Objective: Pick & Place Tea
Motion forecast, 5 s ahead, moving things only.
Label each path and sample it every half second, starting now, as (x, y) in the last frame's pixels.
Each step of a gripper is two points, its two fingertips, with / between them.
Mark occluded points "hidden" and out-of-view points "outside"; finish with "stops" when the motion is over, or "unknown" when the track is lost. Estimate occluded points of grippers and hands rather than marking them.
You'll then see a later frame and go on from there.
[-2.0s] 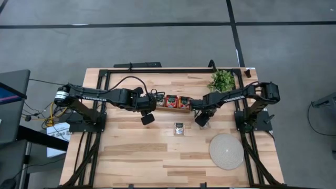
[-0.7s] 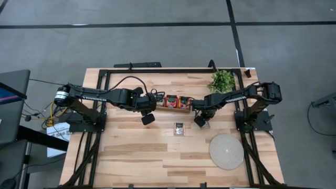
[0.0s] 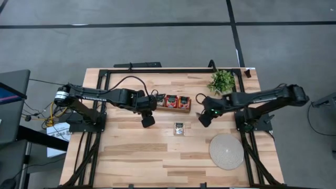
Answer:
beige tea packet: (202, 118) (189, 116) (180, 113) (179, 113) (179, 113) (179, 112) (175, 110) (168, 107) (162, 103) (159, 101) (159, 101)
robot's left gripper: (150, 109)/(152, 112) (169, 108)/(170, 111) (174, 109)/(174, 112) (172, 105)/(173, 108) (173, 106)/(173, 109) (175, 108)/(175, 112) (176, 110)/(176, 110) (167, 105)/(167, 105) (164, 103)/(164, 103) (161, 97)/(161, 97) (160, 97)/(160, 97)
robot's right gripper: (203, 116)/(203, 116) (191, 113)/(191, 113) (182, 111)/(182, 111) (184, 113)/(184, 113) (183, 113)/(183, 113) (182, 112)/(182, 112) (182, 112)/(182, 112) (189, 113)/(190, 110) (199, 106)/(200, 103) (203, 109)/(203, 106) (203, 108)/(203, 106)

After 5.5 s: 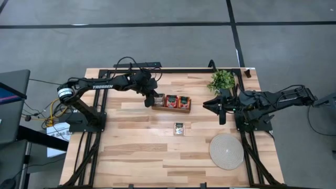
robot's left gripper: (159, 96)/(159, 96) (159, 96)/(159, 96) (159, 97)/(159, 98) (158, 93)/(159, 97) (150, 91)/(151, 95) (144, 99)/(145, 102) stops
robot's right gripper: (203, 106)/(203, 104) (203, 106)/(203, 104) (203, 106)/(203, 104) (203, 106)/(203, 104) (199, 109)/(199, 107) (188, 127)/(188, 124) (184, 127)/(185, 125) (182, 126)/(183, 122) (182, 126)/(184, 122) (181, 127)/(184, 123) (182, 128)/(184, 126)

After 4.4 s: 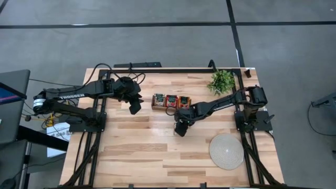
beige tea packet: (179, 129) (179, 129) (179, 130) (182, 132) (182, 132) (182, 132) (184, 132) (189, 132) (187, 128) (176, 114) (172, 108)
robot's left gripper: (142, 97)/(144, 101) (142, 97)/(144, 101) (142, 97)/(144, 101) (142, 97)/(144, 101) (143, 97)/(144, 100) (143, 97)/(144, 100) (143, 97)/(144, 100) (143, 97)/(144, 100) (145, 101)/(147, 105) (158, 106)/(159, 109) (168, 106)/(169, 109)
robot's right gripper: (181, 127)/(183, 123) (182, 128)/(184, 126) (183, 128)/(184, 128) (186, 127)/(186, 127) (186, 129)/(186, 129) (185, 130)/(188, 126) (187, 131)/(189, 128) (189, 130)/(189, 130) (188, 128)/(188, 128) (178, 110)/(178, 110) (174, 101)/(174, 101)

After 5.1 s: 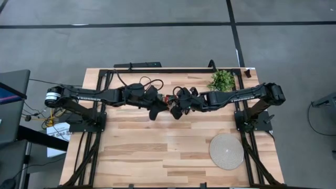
beige tea packet: (172, 107) (172, 107) (172, 107) (172, 107) (172, 107) (171, 106) (169, 105) (165, 105) (160, 103) stops
robot's left gripper: (168, 105)/(169, 108) (167, 101)/(168, 104) (167, 100)/(168, 103) (166, 100)/(167, 103) (166, 100)/(168, 103) (167, 101)/(169, 103) (169, 101)/(170, 102) (167, 101)/(167, 101) (160, 102)/(160, 102) (159, 99)/(159, 99) (157, 99)/(157, 99)
robot's right gripper: (174, 101)/(174, 101) (174, 101)/(174, 101) (174, 101)/(174, 101) (174, 101)/(174, 101) (174, 101)/(174, 101) (174, 99)/(174, 99) (174, 99)/(174, 99) (172, 104)/(173, 104) (182, 115)/(183, 112) (196, 112)/(198, 109) (203, 113)/(204, 111)

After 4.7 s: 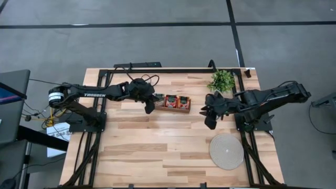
robot's left gripper: (159, 99)/(159, 99) (157, 97)/(157, 97) (158, 96)/(158, 96) (158, 96)/(158, 96) (158, 97)/(158, 97) (158, 96)/(158, 96) (158, 95)/(158, 95) (159, 95)/(159, 95) (158, 93)/(159, 96) (150, 90)/(151, 93) (128, 85)/(128, 88)
robot's right gripper: (200, 113)/(201, 110) (204, 111)/(205, 108) (204, 110)/(205, 107) (203, 110)/(205, 107) (203, 110)/(204, 107) (203, 110)/(204, 107) (203, 110)/(204, 107) (203, 110)/(204, 107) (203, 110)/(204, 107) (205, 109)/(206, 106) (221, 104)/(222, 102)

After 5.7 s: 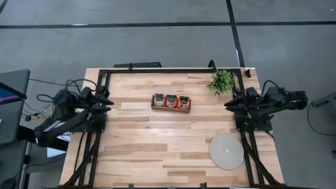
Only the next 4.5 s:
robot's left gripper: (113, 102)/(110, 107) (119, 106)/(116, 110) (129, 108)/(127, 111) (131, 98)/(131, 101) stops
robot's right gripper: (225, 109)/(224, 106) (224, 112)/(222, 109) (217, 118)/(216, 115) (217, 119)/(215, 115) (213, 111)/(213, 108) (213, 113)/(213, 110) (211, 113)/(211, 110) stops

